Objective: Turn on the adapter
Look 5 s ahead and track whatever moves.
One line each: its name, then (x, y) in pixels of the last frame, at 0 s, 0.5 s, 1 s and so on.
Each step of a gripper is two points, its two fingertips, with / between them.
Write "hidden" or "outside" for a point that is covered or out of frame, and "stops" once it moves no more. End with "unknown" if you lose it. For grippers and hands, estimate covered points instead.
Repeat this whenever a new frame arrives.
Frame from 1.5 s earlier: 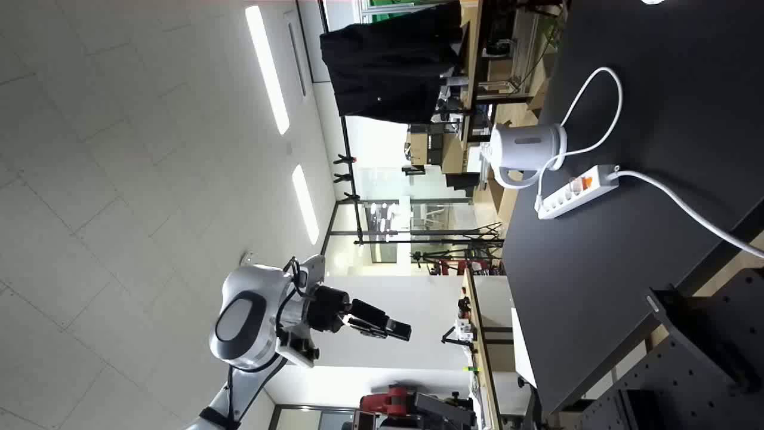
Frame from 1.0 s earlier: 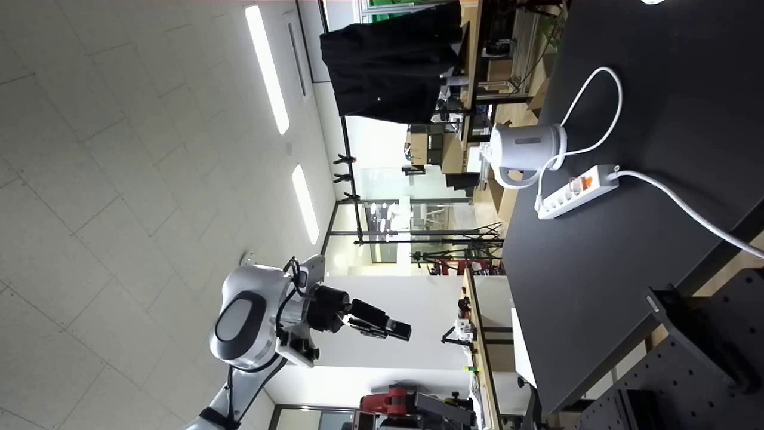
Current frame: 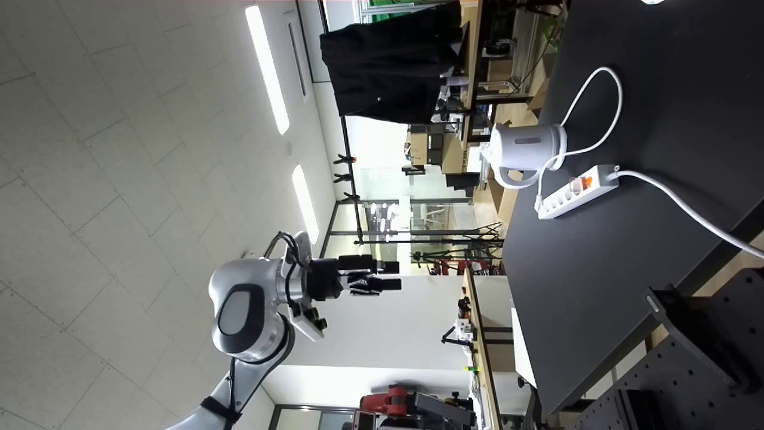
black two-finger gripper: (399, 268)/(401, 284) (413, 246)/(414, 257) (426, 225)/(427, 231) (436, 210)/(436, 213) (453, 207)/(453, 209) (490, 204)/(490, 206) (524, 204)/(524, 206) (535, 201)/(535, 203) (538, 194)/(538, 197) (551, 179)/(551, 182) (565, 175)/(565, 178)

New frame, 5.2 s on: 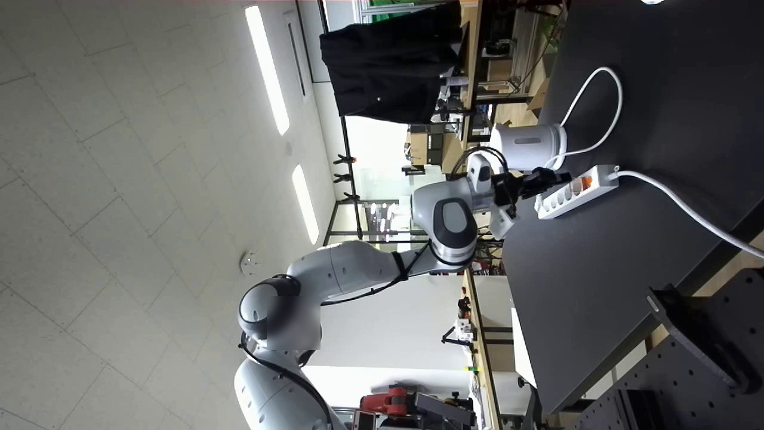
white power strip with orange switch: (578, 192) (578, 192) (578, 192) (578, 192) (578, 191) (579, 190) (582, 187) (585, 181) (584, 177) (583, 179) (580, 184)
black two-finger gripper: (571, 176)/(571, 178) (578, 177)/(578, 179) (585, 178)/(585, 180) (591, 178)/(591, 180) (592, 177)/(592, 179) (593, 175)/(593, 177) (595, 171)/(595, 173) (598, 164)/(598, 167) (598, 161)/(598, 164) (592, 166)/(592, 168) (572, 180)/(572, 183)

